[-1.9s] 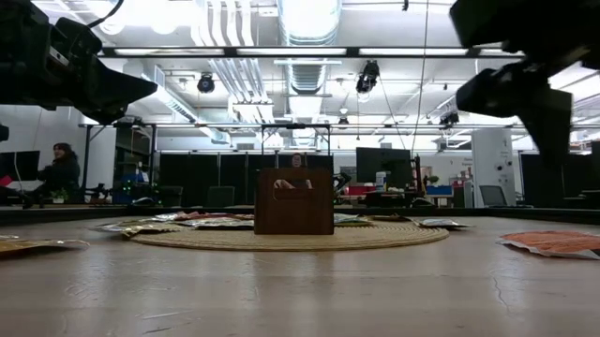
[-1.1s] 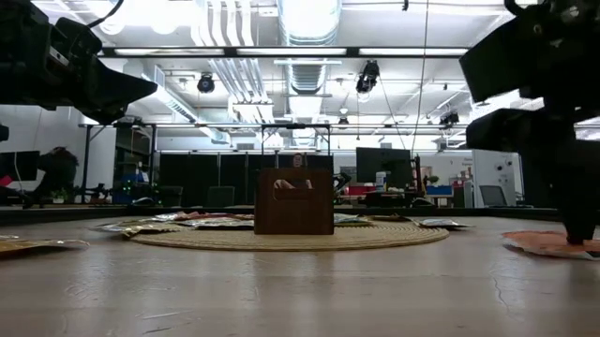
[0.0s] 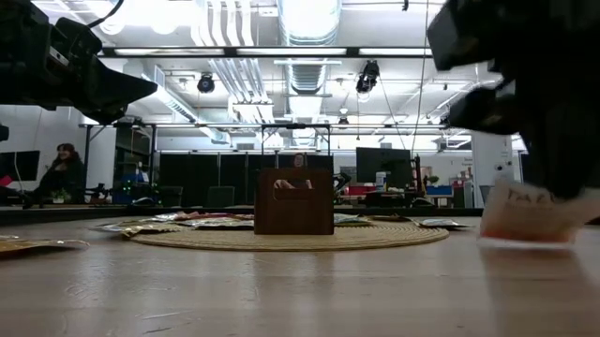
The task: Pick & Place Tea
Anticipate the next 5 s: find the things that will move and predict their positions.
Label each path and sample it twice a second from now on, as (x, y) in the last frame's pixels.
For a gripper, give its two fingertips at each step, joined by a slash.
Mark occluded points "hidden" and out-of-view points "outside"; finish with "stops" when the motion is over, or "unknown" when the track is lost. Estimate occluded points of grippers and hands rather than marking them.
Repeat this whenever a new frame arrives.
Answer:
orange tea packet: (536, 214) (442, 141) (338, 110) (310, 120) (287, 131) (287, 152) (293, 167) hidden hidden hidden hidden
robot's right gripper: (558, 196)/(558, 196) (434, 94)/(434, 94) (304, 76)/(304, 76) (290, 93)/(290, 93) (278, 112)/(278, 112) (283, 127)/(283, 127) (291, 156)/(291, 156) (298, 164)/(306, 171) (292, 147)/(304, 160) (289, 130)/(297, 141) (291, 135)/(291, 135)

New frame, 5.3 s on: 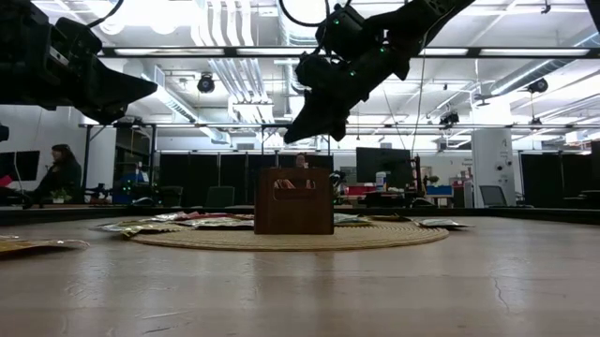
yellow-green foil tea packet: (349, 221) (349, 221) (353, 221) (358, 221) stops
robot's right gripper: (286, 138)/(286, 138) (268, 144)/(268, 144) (263, 166)/(263, 166) (286, 173)/(286, 173) (301, 159)/(301, 159) (316, 143)/(316, 143) (352, 156)/(352, 156) (395, 158)/(395, 158) (447, 164)/(447, 164) (473, 172)/(459, 177) (444, 166)/(431, 170)

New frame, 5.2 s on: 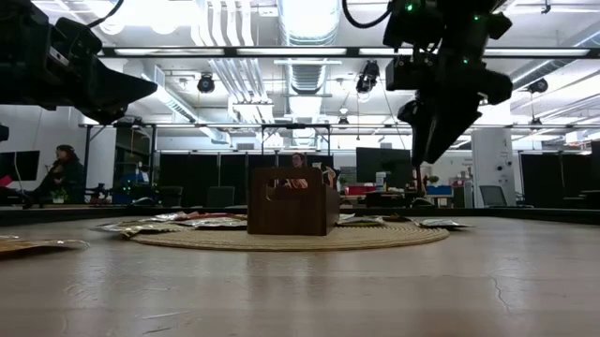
yellow tea packet: (387, 219) (387, 219) (387, 219) (387, 219) (387, 219) (387, 219) (389, 218) (388, 207) (381, 181) (345, 131) (299, 96)
robot's right gripper: (427, 163)/(415, 164) (433, 196)/(414, 193) (421, 212)/(404, 208) (409, 215)/(393, 210) (409, 215)/(394, 210) (410, 217)/(394, 212) (412, 227)/(401, 224) (402, 222)/(402, 222) (391, 194)/(391, 194) (341, 113)/(341, 113) (293, 77)/(293, 77)

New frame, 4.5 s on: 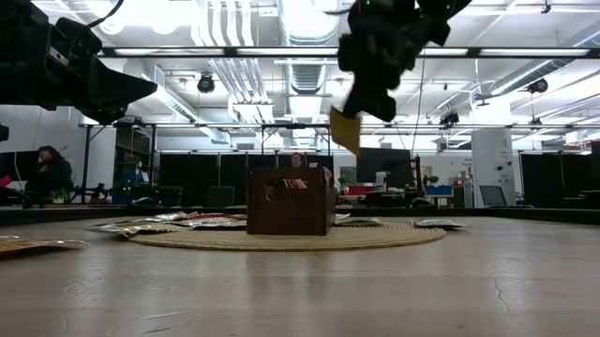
yellow tea packet: (345, 131) (299, 96) (288, 139) (297, 160) (300, 170) (299, 171) (297, 169) (289, 182) hidden hidden hidden
robot's right gripper: (341, 113)/(341, 113) (293, 77)/(293, 77) (282, 118)/(282, 118) (294, 140)/(294, 140) (298, 150)/(298, 150) (294, 145)/(294, 145) (291, 140)/(291, 140) (281, 155)/(281, 155) (282, 158)/(282, 158) (277, 148)/(285, 161) (286, 114)/(293, 130)

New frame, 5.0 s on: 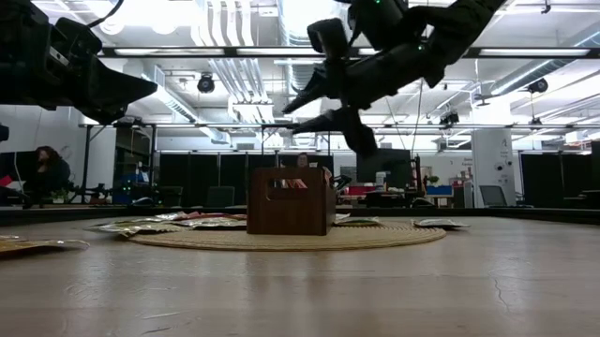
yellow-green foil tea packet: (357, 222) (357, 222) (357, 222) (357, 222) (357, 222) (357, 218) (358, 201) (357, 169) (319, 138) (288, 120) (289, 131)
robot's right gripper: (286, 114)/(293, 130) (354, 166)/(359, 175) (347, 157)/(349, 162) (379, 182)/(378, 186) (364, 200)/(362, 202) (365, 223)/(363, 224) (369, 221)/(369, 221) (361, 168)/(361, 168) (313, 130)/(313, 130) (279, 112)/(279, 112) (285, 119)/(285, 119)

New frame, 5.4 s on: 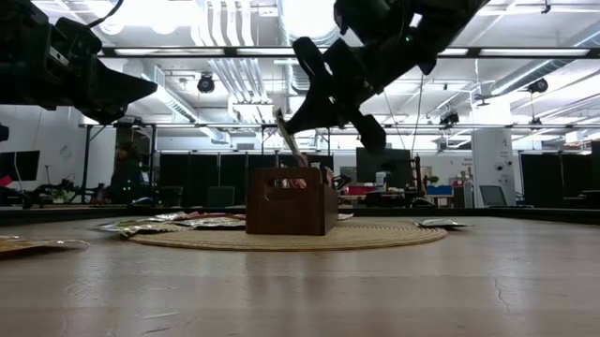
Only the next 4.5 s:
yellow-green foil tea packet: (291, 139) (295, 150) (292, 162) (292, 171) (293, 183) (293, 194) hidden hidden hidden hidden
robot's right gripper: (288, 131)/(288, 131) (293, 140)/(293, 140) (291, 152)/(291, 152) (290, 161)/(290, 161) (292, 164)/(292, 164) (296, 169)/(290, 160) (298, 143)/(292, 133) (353, 138)/(351, 132) (430, 159)/(426, 162) (474, 189)/(462, 190)

